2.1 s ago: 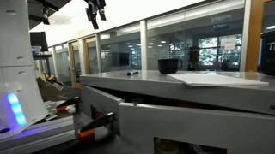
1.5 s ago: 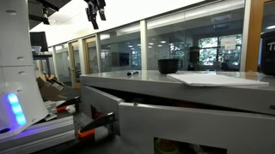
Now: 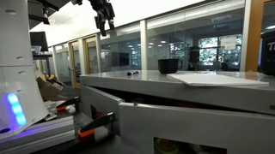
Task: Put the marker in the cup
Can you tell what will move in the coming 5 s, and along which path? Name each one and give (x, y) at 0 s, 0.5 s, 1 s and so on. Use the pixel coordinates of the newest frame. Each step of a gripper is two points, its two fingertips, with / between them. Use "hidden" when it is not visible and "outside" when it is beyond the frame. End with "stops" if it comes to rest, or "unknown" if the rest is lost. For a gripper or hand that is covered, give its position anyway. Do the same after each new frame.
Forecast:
black and white marker: (133, 74) (133, 74) (133, 74) (133, 74) (133, 74) (133, 74) (133, 74) (133, 74) (134, 68) (138, 59) (143, 48)
gripper: (114, 30)/(105, 36) (125, 43)/(116, 47) (132, 50)/(121, 54) (137, 61)/(126, 64) (139, 68)/(127, 70) (137, 71)/(126, 72) (138, 73)/(128, 75) (134, 74)/(131, 75) (135, 73)/(132, 73) (137, 51)/(135, 51) (142, 47)/(140, 48)

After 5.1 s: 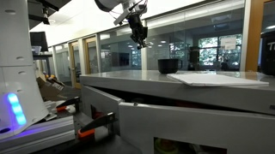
black and white marker: (144, 46) (152, 46) (159, 45) (165, 46) (166, 49) (170, 50) (173, 49) (172, 46) (170, 44) (167, 48) (167, 50)
gripper: (145, 47)/(143, 48) (154, 43)/(153, 45) (163, 43)/(161, 45) (165, 49)/(163, 50) (165, 50)/(163, 51) (172, 52)/(171, 54) (173, 51)/(171, 52) (173, 48)/(172, 49) (169, 46)/(168, 48) (167, 52)/(166, 53) (167, 52)/(165, 54)

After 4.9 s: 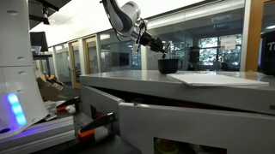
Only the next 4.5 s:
gripper: (167, 52)/(165, 53) (167, 55)/(166, 56) (169, 56)/(168, 57) (170, 56)/(167, 59) (169, 53)/(163, 58) (159, 46)/(154, 50) (144, 47)/(138, 52) (134, 27)/(127, 35) (128, 32)/(119, 38) (127, 33)/(117, 38)

